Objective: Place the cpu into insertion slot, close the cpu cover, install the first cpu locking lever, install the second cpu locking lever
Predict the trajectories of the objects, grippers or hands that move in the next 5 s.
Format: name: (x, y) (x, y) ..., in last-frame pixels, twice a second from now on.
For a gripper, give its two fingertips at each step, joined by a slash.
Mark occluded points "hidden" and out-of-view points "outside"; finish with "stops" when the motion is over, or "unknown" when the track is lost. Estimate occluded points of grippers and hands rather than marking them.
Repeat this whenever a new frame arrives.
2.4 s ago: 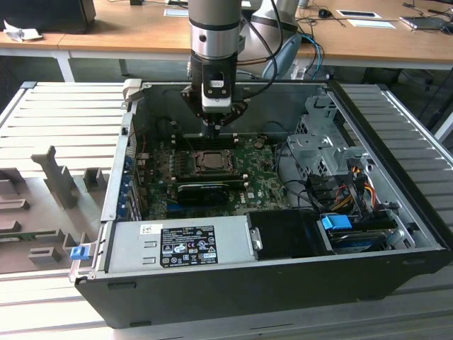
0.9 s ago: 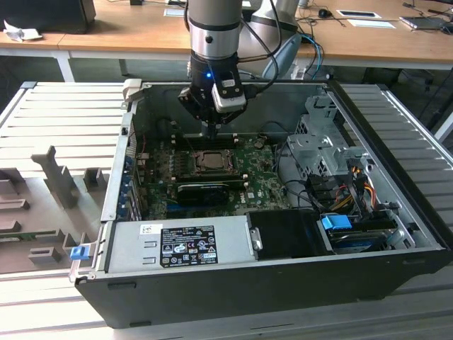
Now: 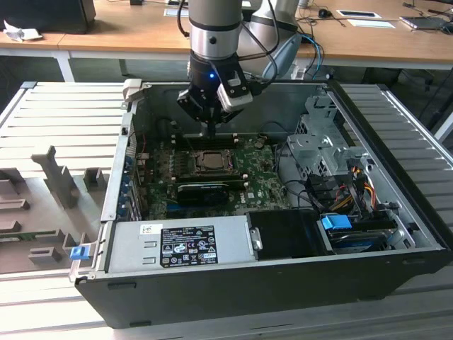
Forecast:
gripper: (213, 141)/(213, 141) (212, 142)/(212, 142) (209, 143)/(208, 143) (198, 145)/(197, 145) (190, 146)/(189, 146) (182, 147)/(182, 147) (179, 147)/(179, 147) (176, 145)/(176, 145) (176, 142)/(176, 142) (179, 141)/(178, 141) (187, 141)/(187, 141)

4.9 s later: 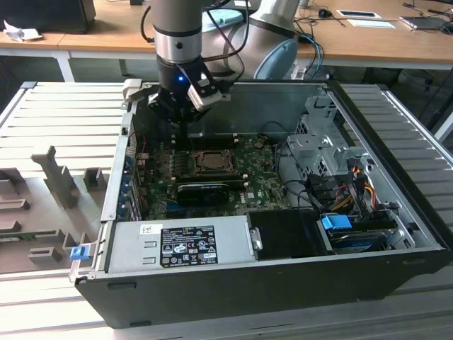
thin metal CPU locking lever: (190, 140) (204, 143) (210, 144) (210, 144) (210, 144) (210, 145) stops
gripper: (185, 141)/(185, 141) (197, 141)/(197, 141) (203, 140)/(203, 140) (205, 143)/(205, 143) (207, 146)/(207, 146) (211, 146)/(211, 146) (213, 146)/(213, 146) (214, 147)/(214, 147) (216, 147)/(215, 147) (218, 147)/(218, 147) (220, 149)/(219, 149)

